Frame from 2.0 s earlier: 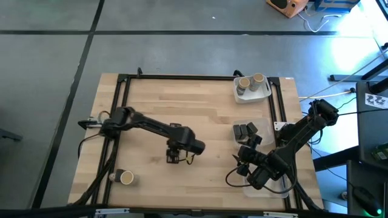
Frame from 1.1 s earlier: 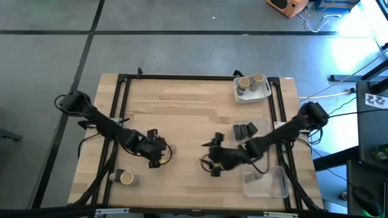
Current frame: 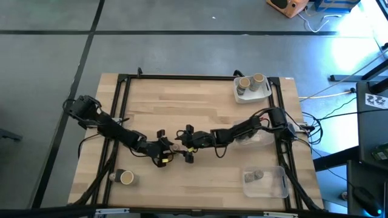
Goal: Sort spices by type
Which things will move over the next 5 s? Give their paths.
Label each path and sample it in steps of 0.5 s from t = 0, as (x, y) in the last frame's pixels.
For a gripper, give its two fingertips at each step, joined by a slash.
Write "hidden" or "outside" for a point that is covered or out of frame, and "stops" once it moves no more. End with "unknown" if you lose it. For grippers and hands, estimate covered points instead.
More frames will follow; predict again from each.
small clear spice jar with silver lid: (175, 148) (175, 148) (180, 150) (186, 153) (203, 159) (235, 172) (242, 177) (249, 182) (253, 185) hidden hidden
robot's left gripper: (175, 146)/(175, 153) (176, 146)/(177, 153) (176, 146)/(177, 153) (176, 149)/(176, 157) (176, 149)/(176, 157) (176, 149)/(176, 156) (176, 148)/(177, 156) (176, 147)/(177, 155) (176, 147)/(177, 154) (176, 147)/(177, 154) (185, 146)/(185, 154)
robot's right gripper: (174, 150)/(175, 139) (174, 152)/(175, 141) (173, 151)/(174, 144) (178, 154)/(178, 147) (198, 166)/(198, 158) (229, 174)/(231, 166) (250, 185)/(252, 178) (253, 190)/(256, 183) (249, 187)/(252, 180) (254, 190)/(260, 177) (238, 180)/(243, 166)

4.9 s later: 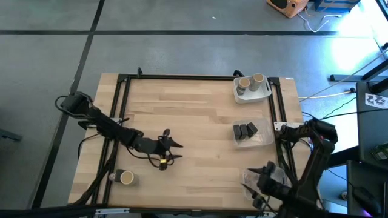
robot's left gripper: (183, 148)/(182, 156) (193, 143)/(190, 157) (159, 162)/(156, 176) (133, 168)/(132, 182) (131, 170)/(130, 184) (131, 171)/(130, 184) (131, 172)/(131, 184) (147, 162)/(147, 174) (167, 148)/(167, 159) (175, 144)/(175, 156) (172, 140)/(171, 154)
robot's right gripper: (242, 183)/(248, 169) (226, 168)/(233, 155) (220, 162)/(227, 150) (219, 158)/(225, 147) (219, 158)/(225, 147) (219, 158)/(225, 147) (219, 158)/(225, 147) (219, 160)/(225, 148) (218, 155)/(224, 144) (217, 151)/(223, 140) (216, 152)/(222, 141)

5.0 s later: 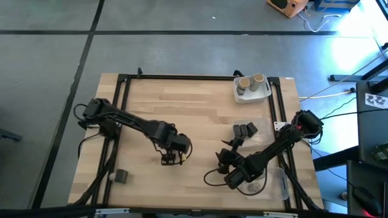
spice jar with wooden lid: hidden (173, 150) (173, 150) (174, 149) (176, 147) (176, 148) (176, 148) (176, 147) (176, 148) (176, 147) (188, 134)
robot's left gripper: (172, 140)/(172, 154) (161, 134)/(162, 149) (157, 141)/(159, 154) (161, 138)/(164, 150) (166, 135)/(170, 148) stops
robot's right gripper: (216, 152)/(222, 141) (208, 157)/(213, 145) (181, 163)/(183, 149) (173, 154)/(175, 141) (170, 152)/(173, 139) (167, 156)/(168, 143) (166, 154)/(168, 138) (170, 154)/(173, 138) (171, 155)/(174, 140) (172, 152)/(173, 140) (183, 137)/(186, 126)

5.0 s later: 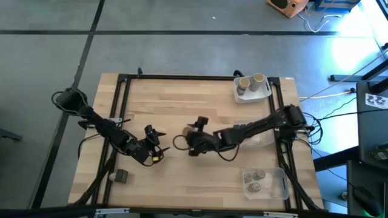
spice jar with wooden lid: (189, 133) (221, 111) (248, 92) hidden hidden hidden hidden hidden hidden hidden (255, 93)
robot's left gripper: (166, 135)/(170, 147) (166, 135)/(170, 147) (167, 130)/(171, 142) (168, 123)/(171, 135) (168, 117)/(171, 128) (167, 116)/(171, 128) (167, 116)/(171, 128) (167, 116)/(172, 128) (167, 116)/(172, 128) (173, 124)/(175, 137) (173, 141)/(173, 156)
robot's right gripper: (184, 136)/(188, 125) (216, 110)/(223, 102) (245, 90)/(256, 84) (245, 86)/(256, 82) (247, 83)/(257, 81) (246, 83)/(257, 82) (250, 84)/(261, 83) (252, 91)/(262, 90) (245, 87)/(259, 84) (230, 95)/(241, 86) (211, 128)/(217, 115)

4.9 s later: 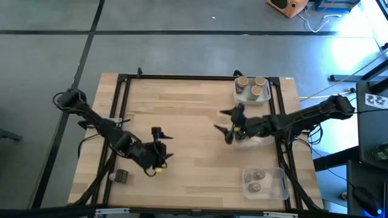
black rectangular spice tin: (121, 176) hidden hidden hidden hidden hidden hidden hidden hidden hidden (186, 160)
robot's left gripper: (173, 138)/(174, 152) (156, 151)/(157, 166) (123, 158)/(133, 170) (114, 166)/(125, 175) (114, 170)/(126, 178) (118, 171)/(125, 177) (135, 168)/(137, 172) (160, 163)/(162, 167) (176, 156)/(177, 160) (185, 157)/(186, 163) (180, 156)/(181, 163)
robot's right gripper: (214, 124)/(220, 111) (203, 139)/(208, 126) (202, 146)/(205, 134) (203, 154)/(205, 141) stops

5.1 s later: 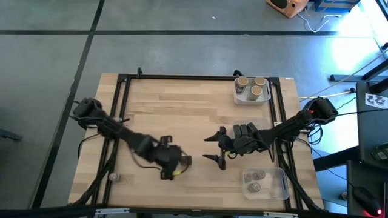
black rectangular spice tin: (186, 160) (186, 160) (186, 160) (187, 160) (189, 160) hidden hidden (249, 137) stops
robot's left gripper: (177, 155)/(177, 162) (161, 161)/(161, 169) (156, 156)/(158, 163) (158, 155)/(160, 162) (160, 153)/(162, 160) (161, 153)/(163, 160) (161, 153)/(163, 159) (163, 149)/(165, 156) (164, 149)/(166, 155) stops
robot's right gripper: (203, 155)/(204, 141) (188, 165)/(189, 149) (183, 165)/(183, 151) (184, 163)/(184, 157) (193, 163)/(193, 157) (216, 149)/(217, 144) (239, 140)/(240, 135) (246, 140)/(249, 136) (242, 143)/(244, 138) (240, 145)/(243, 139) (243, 143)/(247, 134)

